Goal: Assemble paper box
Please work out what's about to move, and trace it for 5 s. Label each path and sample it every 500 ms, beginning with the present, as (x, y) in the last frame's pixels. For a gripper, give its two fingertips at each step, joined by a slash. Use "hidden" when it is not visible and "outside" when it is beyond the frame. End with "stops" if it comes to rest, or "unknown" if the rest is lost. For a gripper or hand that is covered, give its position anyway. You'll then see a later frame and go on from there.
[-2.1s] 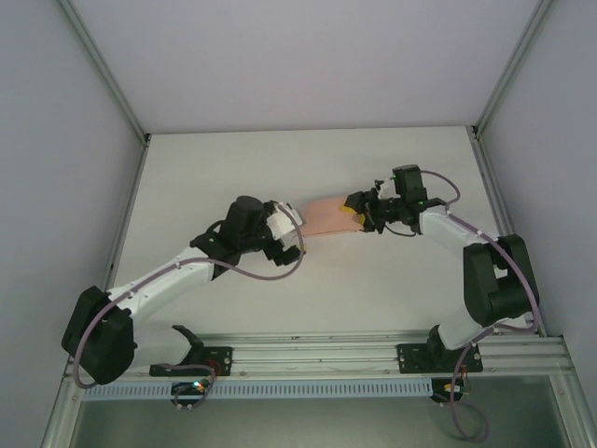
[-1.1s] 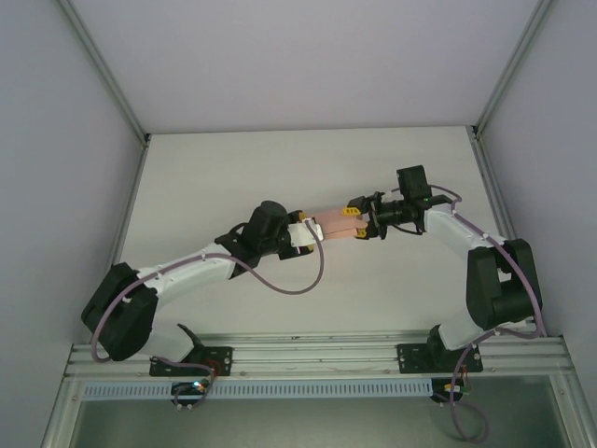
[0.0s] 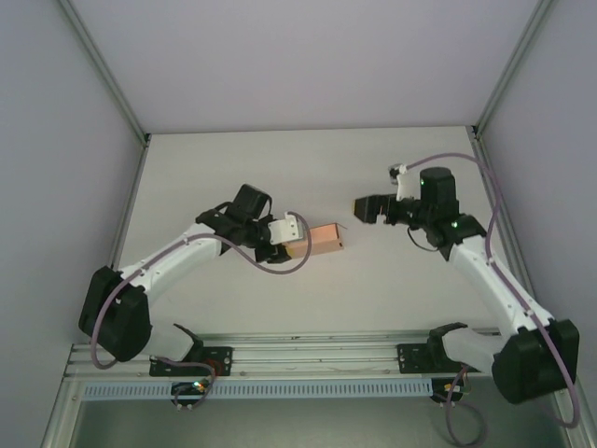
pink paper box: (312, 242) (306, 249) (309, 248) (310, 247) (311, 246) (312, 245) (309, 246) (306, 248) (304, 250) stops
robot's left gripper: (290, 238)/(293, 253) (286, 244)/(289, 258) (289, 244)/(292, 258) (290, 243)/(292, 257) (292, 242)/(294, 256) (291, 242)/(294, 256) (289, 232)/(297, 262) (257, 216)/(284, 238) (264, 241)/(275, 247) (273, 242)/(273, 243) (276, 246)/(276, 246)
robot's right gripper: (353, 204)/(376, 200) (329, 230)/(343, 208) (331, 235)/(337, 225) (333, 226)/(333, 226) (334, 228)/(334, 228) (332, 227)/(332, 227) (331, 229)/(331, 229) (328, 233)/(328, 233) (327, 235)/(327, 235) (327, 236)/(327, 236) (327, 240)/(327, 240)

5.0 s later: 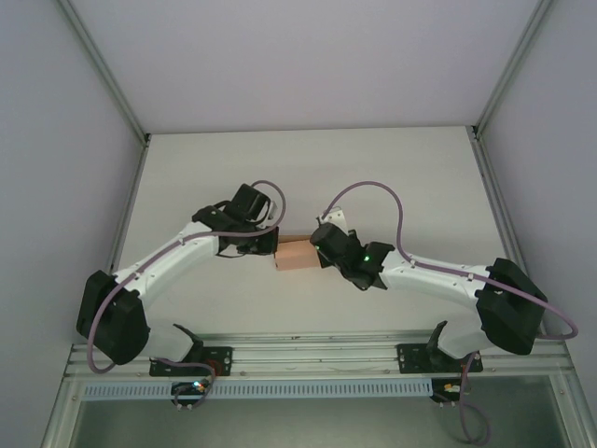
pink paper box: (301, 252) (301, 253) (305, 254) (309, 254) (312, 254) (312, 256) (311, 256) (312, 252) (315, 250) (317, 250) (319, 252)
robot's left gripper: (276, 246)/(276, 246) (276, 246)/(277, 246) (279, 247)/(280, 247) (284, 246)/(284, 246) (281, 250)/(289, 252) (273, 249)/(293, 255) (281, 252)/(290, 253) (287, 248)/(291, 248) (289, 243)/(291, 243) (285, 240)/(296, 243) (279, 231)/(300, 237)
robot's right gripper: (327, 240)/(327, 240) (327, 241)/(327, 241) (321, 249)/(333, 245) (323, 227)/(344, 222) (329, 239)/(344, 237) (327, 241)/(340, 241) (326, 240)/(336, 240) (335, 237)/(336, 237) (333, 235)/(339, 233) (318, 233)/(340, 214) (316, 244)/(330, 215)

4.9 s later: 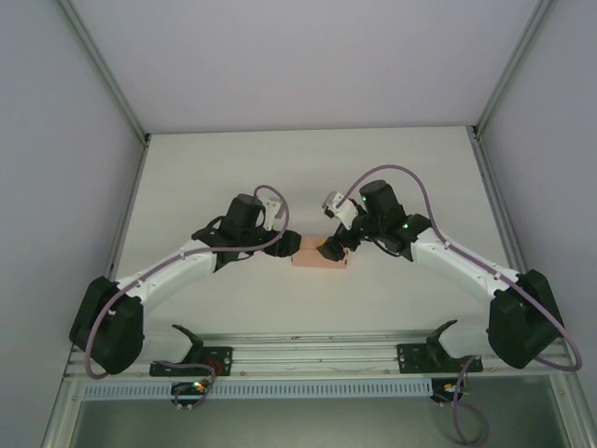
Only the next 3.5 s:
pink paper box: (319, 252) (319, 252) (318, 252) (319, 238) (325, 222) stops
robot's left gripper: (280, 233)/(300, 239) (269, 230)/(295, 235) (253, 234)/(281, 237) (242, 236)/(271, 237) (234, 237)/(264, 238) (233, 236)/(262, 237) (209, 224)/(240, 219) (169, 228)/(200, 221)
robot's right gripper: (317, 244)/(332, 216) (314, 252)/(322, 222) (313, 262)/(318, 235) (314, 245)/(317, 232) (323, 232)/(322, 214) (323, 245)/(320, 214) (336, 232)/(353, 200) (398, 214)/(431, 212)

